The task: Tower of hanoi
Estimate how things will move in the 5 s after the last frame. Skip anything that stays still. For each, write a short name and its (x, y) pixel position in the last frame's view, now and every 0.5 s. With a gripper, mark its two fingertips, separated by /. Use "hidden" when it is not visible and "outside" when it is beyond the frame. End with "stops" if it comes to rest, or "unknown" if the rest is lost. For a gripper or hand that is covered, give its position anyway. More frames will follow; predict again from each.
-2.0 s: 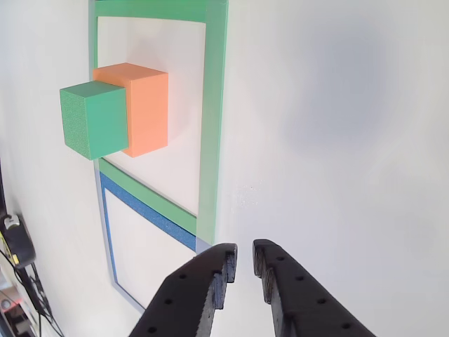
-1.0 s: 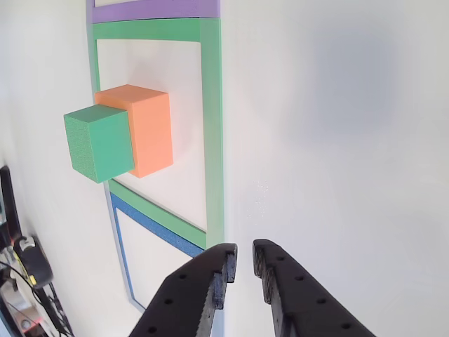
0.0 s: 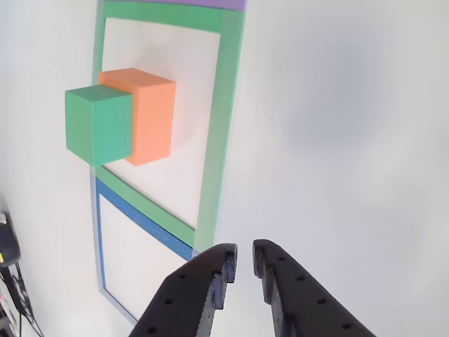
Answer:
small blue cube: hidden (310, 33) (288, 162) (205, 150) (174, 173) (167, 220) (170, 229) (170, 244) (169, 257) (197, 262) (215, 261)
large purple block: hidden (320, 47) (290, 170) (206, 160) (177, 187) (172, 239) (176, 251) (177, 267) (176, 280) (197, 282) (210, 278)
black two-finger gripper: (231, 246)/(260, 242) (231, 246)/(260, 242) (213, 245)/(260, 242) (131, 243)/(260, 242) (84, 247)/(260, 242) (75, 248)/(260, 242) (72, 248)/(260, 242) (74, 248)/(260, 242) (84, 247)/(260, 242) (124, 243)/(260, 242) (156, 242)/(260, 242)

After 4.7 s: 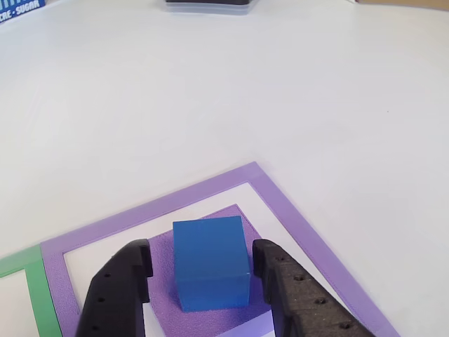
small blue cube: (212, 263) (217, 260) (220, 258) (220, 258) (220, 258) (220, 258) (220, 258) (220, 258) (215, 262) (196, 301) (136, 295)
large purple block: (208, 282) (211, 275) (226, 232) (269, 141) (321, 111) (381, 184) (439, 256) (448, 260) (448, 271) (405, 290) (319, 251)
black two-finger gripper: (143, 242)/(260, 242) (164, 242)/(260, 242) (177, 243)/(261, 242) (177, 242)/(261, 242) (177, 242)/(261, 242) (177, 242)/(261, 242) (177, 242)/(261, 242) (177, 242)/(261, 242) (147, 242)/(260, 242) (130, 243)/(260, 242) (110, 245)/(260, 242)

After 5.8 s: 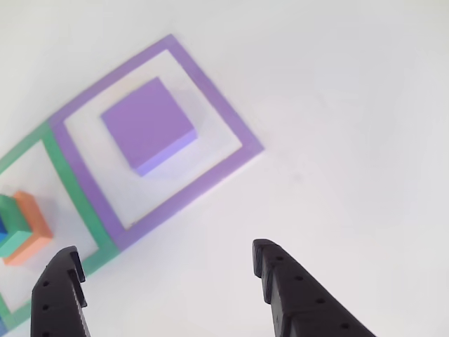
small blue cube: (0, 229) hidden hidden hidden hidden hidden hidden hidden hidden (40, 334) hidden
large purple block: (149, 126) (142, 172) (135, 217) (132, 262) (157, 269) (167, 267) (168, 257) (178, 248) stops
black two-finger gripper: (71, 249)/(260, 242) (46, 255)/(260, 242) (20, 262)/(260, 242) (0, 267)/(260, 242) (0, 267)/(260, 242) (23, 261)/(260, 242) (73, 249)/(260, 242) (88, 246)/(260, 242) stops

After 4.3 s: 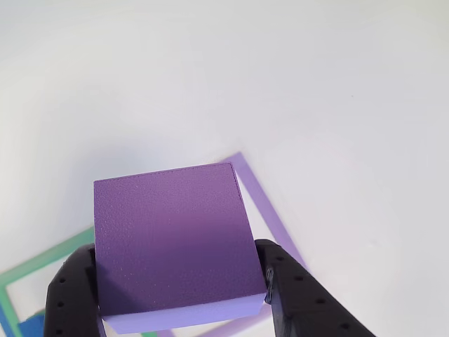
small blue cube: (40, 334) hidden (289, 233) (353, 270) (428, 289) hidden hidden hidden hidden (366, 302) (223, 128)
large purple block: (179, 249) (179, 249) (179, 249) (179, 249) (179, 249) (179, 249) (179, 249) (178, 252) (175, 271) (156, 289) (93, 154)
black two-finger gripper: (90, 246)/(261, 242) (90, 246)/(261, 242) (90, 246)/(261, 242) (90, 246)/(261, 242) (90, 246)/(261, 242) (90, 246)/(261, 242) (90, 246)/(261, 242) (76, 248)/(261, 242) (68, 251)/(260, 242) (152, 243)/(260, 242) (202, 244)/(260, 242)

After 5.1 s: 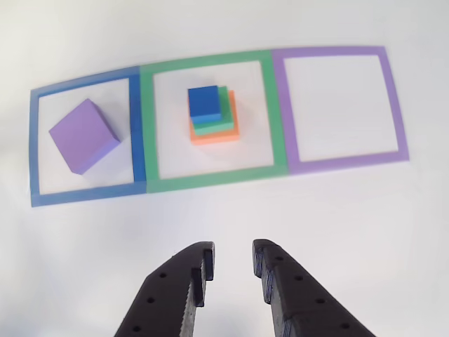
small blue cube: (204, 105) (138, 129) (137, 189) (141, 252) (160, 240) (172, 238) (191, 254) (206, 257) (213, 259) (217, 267) (220, 275)
large purple block: (84, 136) (35, 178) (19, 235) (4, 293) (0, 284) (0, 280) (0, 289) (0, 289) (0, 288) (0, 291) (0, 297)
black two-finger gripper: (208, 244)/(260, 242) (71, 250)/(260, 242) (45, 254)/(260, 242) (27, 259)/(260, 242) (24, 259)/(260, 242) (28, 258)/(260, 242) (39, 255)/(260, 242) (63, 250)/(260, 242) (93, 246)/(260, 242) (131, 243)/(260, 242) (166, 242)/(262, 242)

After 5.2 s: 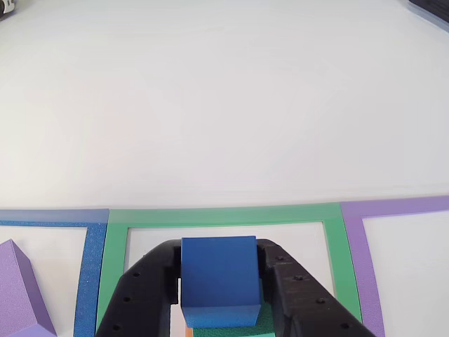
large purple block: (0, 303) (33, 313) (66, 322) (119, 267) (175, 217) (196, 221) (199, 256) (215, 291) (215, 306) (213, 304) (209, 302)

